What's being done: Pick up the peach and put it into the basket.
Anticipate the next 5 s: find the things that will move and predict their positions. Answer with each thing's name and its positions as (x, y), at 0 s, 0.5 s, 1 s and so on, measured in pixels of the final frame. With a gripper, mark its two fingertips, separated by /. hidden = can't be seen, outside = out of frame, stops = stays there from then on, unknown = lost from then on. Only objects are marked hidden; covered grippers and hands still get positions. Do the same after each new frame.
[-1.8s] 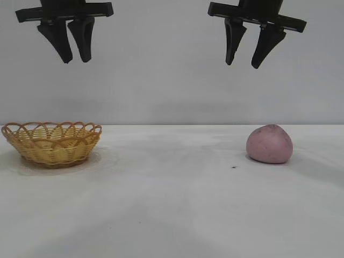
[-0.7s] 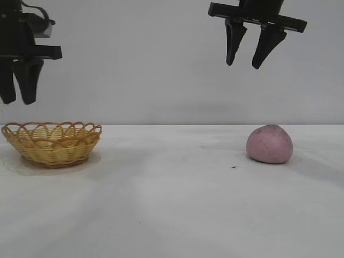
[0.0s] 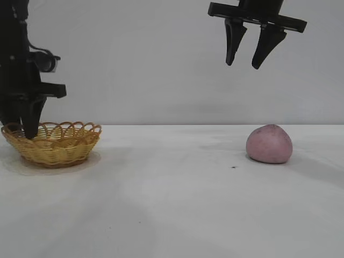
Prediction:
yellow wicker basket: (52, 144) (101, 119) (122, 130) (117, 151) stops
robot's left gripper: (28, 145)/(39, 146) (80, 108)/(80, 108) (76, 146)/(76, 146) (65, 159)/(85, 147) outside/(19, 98) outside outside stops
robot's right gripper: (230, 73)/(249, 76) (231, 73)/(250, 76) (231, 74)/(250, 76) (230, 73)/(249, 76) (230, 73)/(249, 76) (226, 73)/(245, 76) (227, 73)/(245, 76) (227, 74)/(246, 77) (232, 84)/(251, 87) (237, 86)/(256, 88) (254, 134)/(272, 134)

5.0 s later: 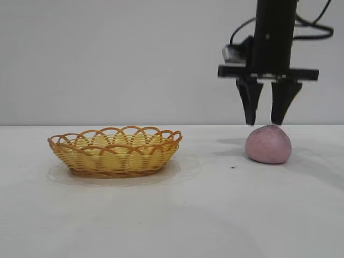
pink peach: (269, 145) (215, 98) (160, 79) (118, 131) (117, 142) stops
robot's right gripper: (252, 128)/(272, 128) (252, 138)/(252, 138) (147, 72)/(147, 72) (107, 124)/(119, 123) (177, 93)/(200, 93) (303, 105)/(329, 108) outside outside stops

